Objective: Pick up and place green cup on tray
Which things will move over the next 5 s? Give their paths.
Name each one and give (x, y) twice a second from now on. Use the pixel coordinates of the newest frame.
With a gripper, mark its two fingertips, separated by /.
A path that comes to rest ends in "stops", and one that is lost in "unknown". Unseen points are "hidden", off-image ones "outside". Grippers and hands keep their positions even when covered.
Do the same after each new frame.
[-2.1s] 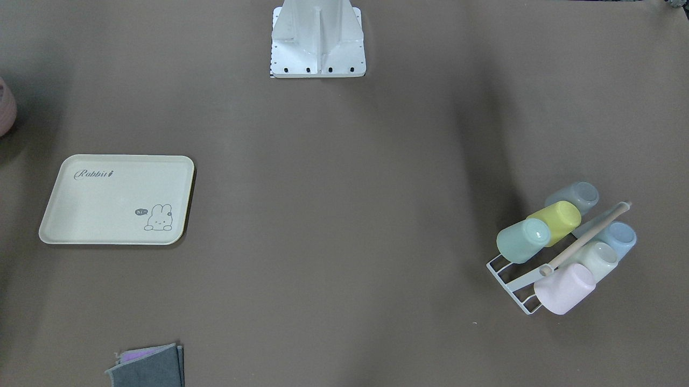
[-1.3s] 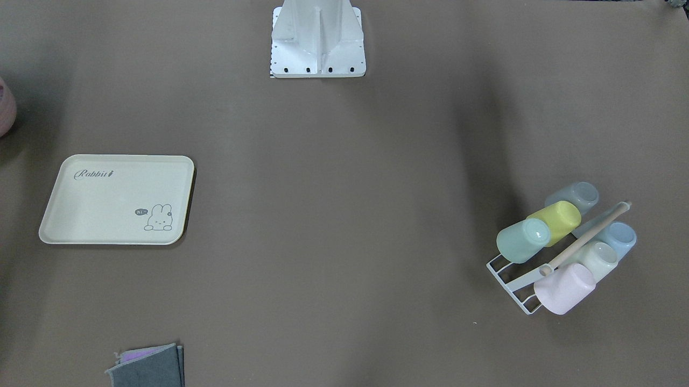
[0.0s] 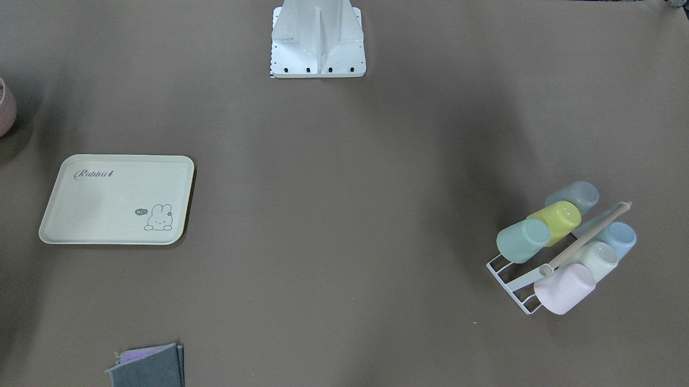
cream rabbit tray: (117, 200) (117, 200) (117, 200) (117, 200) (117, 200) (118, 200) (122, 199) (179, 194) (248, 187) (305, 179) (331, 167)
robot's left gripper: outside outside outside/(663, 149) (660, 186)/(600, 164) (605, 197)/(560, 181) (571, 203)/(553, 187) (553, 212)/(564, 192) (516, 214)/(546, 196) (510, 226)/(542, 207) (509, 234)/(540, 214) (508, 243)/(538, 223)
robot's right gripper: outside (27, 176)/outside (56, 187)/(13, 186) (62, 190)/(24, 188) (64, 196)/(31, 194) (59, 196)/(45, 195) (59, 195)/(56, 195) (90, 199)/(88, 199) (178, 191)/(177, 191) (247, 175)/(245, 176) (270, 166)/(268, 167)

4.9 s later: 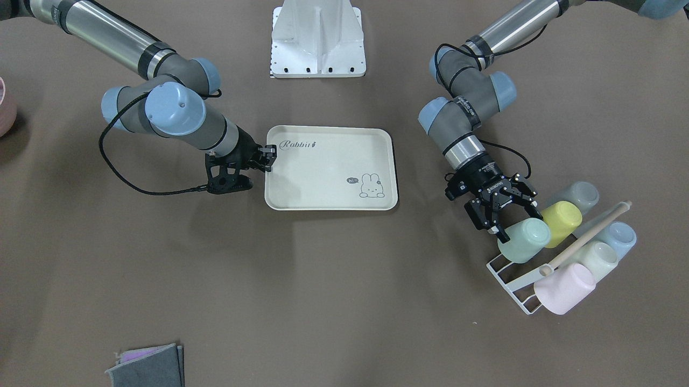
green cup: (523, 240) (524, 239) (525, 239) (525, 239) (526, 240) (527, 240) (530, 239) (534, 234) (541, 218) (524, 203) (489, 189)
robot's left gripper: (508, 241)/(538, 222) (507, 249)/(537, 229) (512, 254)/(541, 234) (512, 258)/(541, 238) (517, 260)/(539, 244) (517, 259)/(539, 244) (517, 258)/(541, 244) (520, 253)/(547, 241) (530, 238)/(557, 227) (526, 222)/(555, 213) (505, 207)/(534, 204)
robot's right gripper: (269, 167)/(267, 168) (271, 162)/(268, 163) (235, 169)/(207, 171) (91, 176)/(49, 179) outside outside outside outside outside outside outside

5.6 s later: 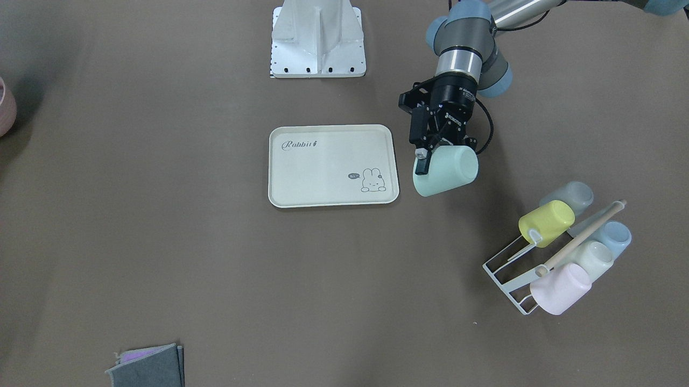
green cup: (445, 171) (404, 157) (364, 143) (331, 133) (327, 142) (322, 151) (319, 159) (324, 157) (328, 155) (333, 153) (337, 152)
robot's left gripper: (421, 175)/(445, 187) (366, 148)/(380, 164) (334, 139)/(335, 140) (321, 141)/(313, 125) (308, 144)/(299, 123) (316, 166)/(307, 145) (316, 174)/(306, 154) (317, 170)/(308, 149) (323, 169)/(314, 147) (323, 167)/(313, 144) (344, 171)/(331, 140)

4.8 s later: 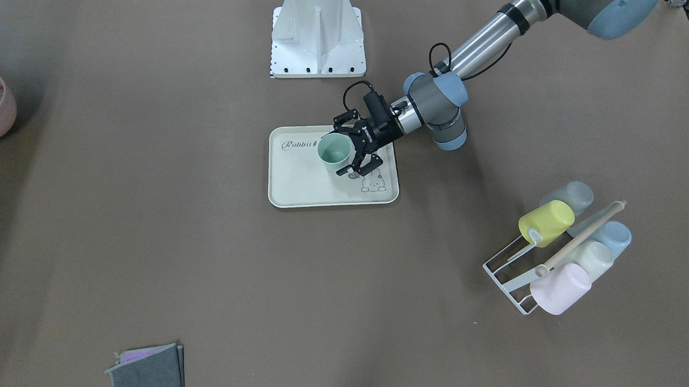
robot's left gripper: (335, 171)/(322, 141) (347, 168)/(333, 138) (335, 156)/(321, 124) (334, 165)/(315, 134) (372, 193)/(342, 166) (440, 217)/(399, 195) (548, 222)/(495, 200) (650, 199)/(600, 183) outside outside outside

